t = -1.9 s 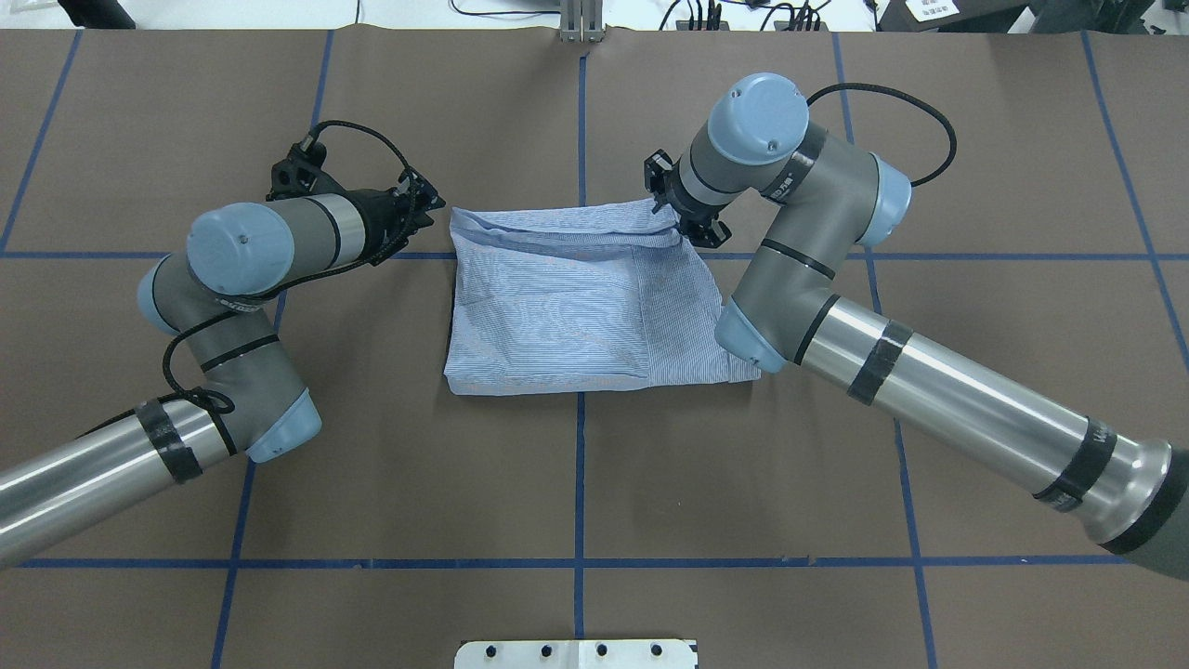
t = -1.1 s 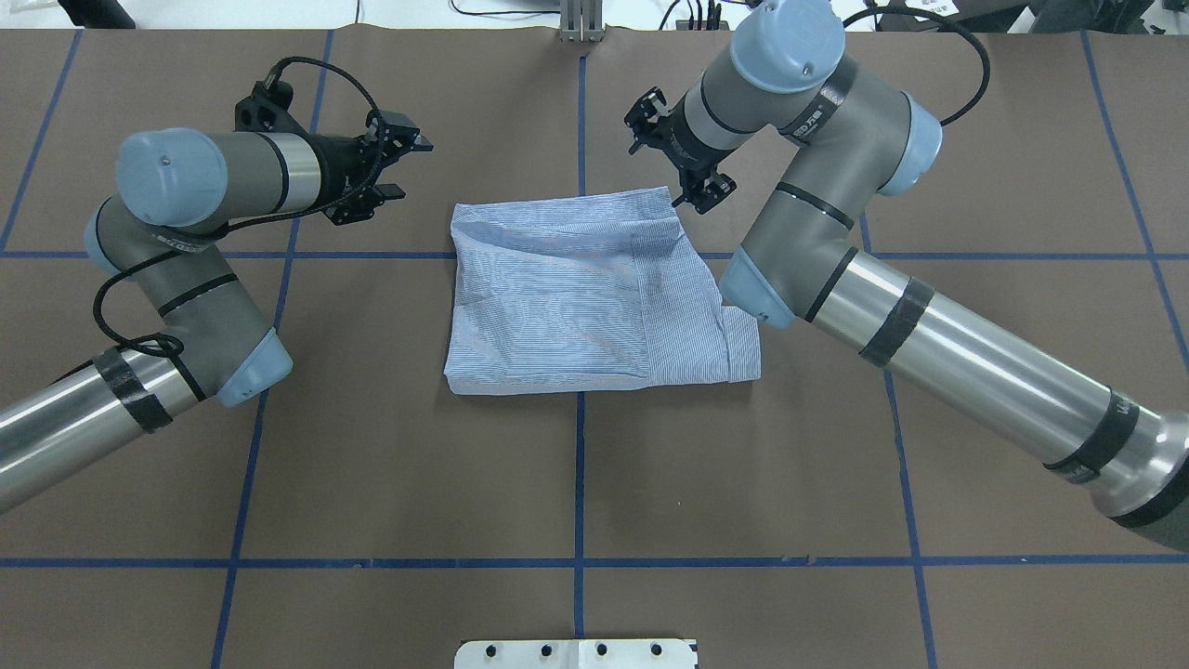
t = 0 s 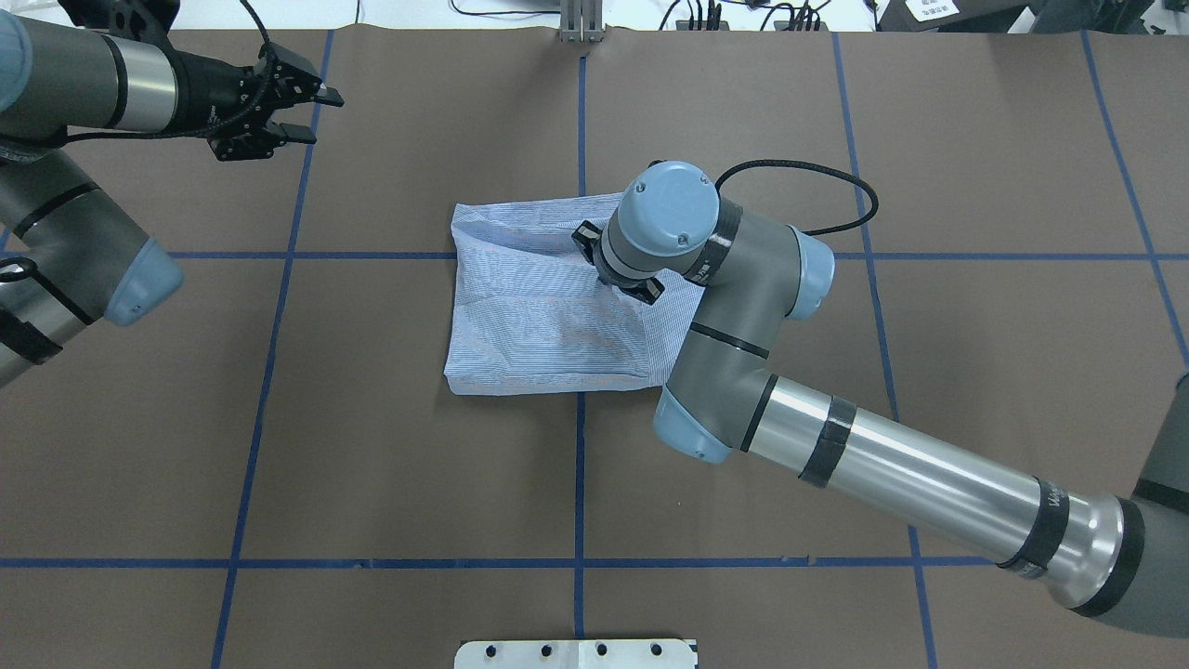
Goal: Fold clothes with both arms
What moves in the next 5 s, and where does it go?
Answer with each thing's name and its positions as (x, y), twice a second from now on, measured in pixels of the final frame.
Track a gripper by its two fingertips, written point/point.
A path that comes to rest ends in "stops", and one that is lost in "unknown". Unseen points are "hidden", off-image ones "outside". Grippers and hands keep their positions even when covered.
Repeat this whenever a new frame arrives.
robot's left gripper: (314, 135)/(339, 101) (308, 139)/(333, 105) (299, 147)/(323, 113) (262, 169)/(289, 141) (250, 171)/(278, 144) (246, 169)/(274, 142) (240, 174)/(268, 147) (237, 175)/(265, 148) (237, 175)/(264, 148) (236, 174)/(264, 147) (212, 175)/(242, 153)
robot's right gripper: (605, 277)/(605, 277) (636, 226)/(636, 226) (594, 176)/(594, 176) (535, 233)/(535, 233) (537, 243)/(537, 243) (549, 217)/(549, 217) (534, 167)/(534, 167) (516, 186)/(516, 186) (518, 192)/(518, 192) (530, 175)/(530, 175) (583, 133)/(583, 133)

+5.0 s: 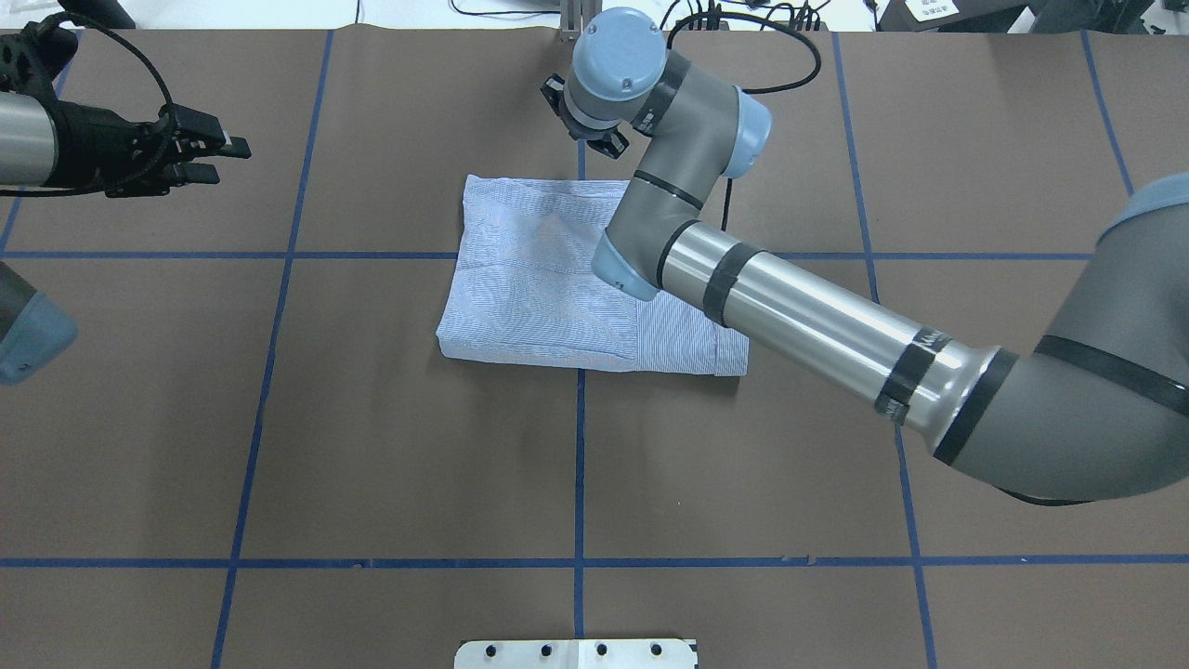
robot's left gripper: (215, 175)/(245, 152) (128, 188)/(165, 182) outside/(34, 209) outside outside outside outside outside outside outside outside
robot's right gripper: (578, 134)/(578, 134) (718, 124)/(718, 124) (927, 123)/(927, 123) (1125, 217)/(1127, 218) outside outside outside outside outside outside outside

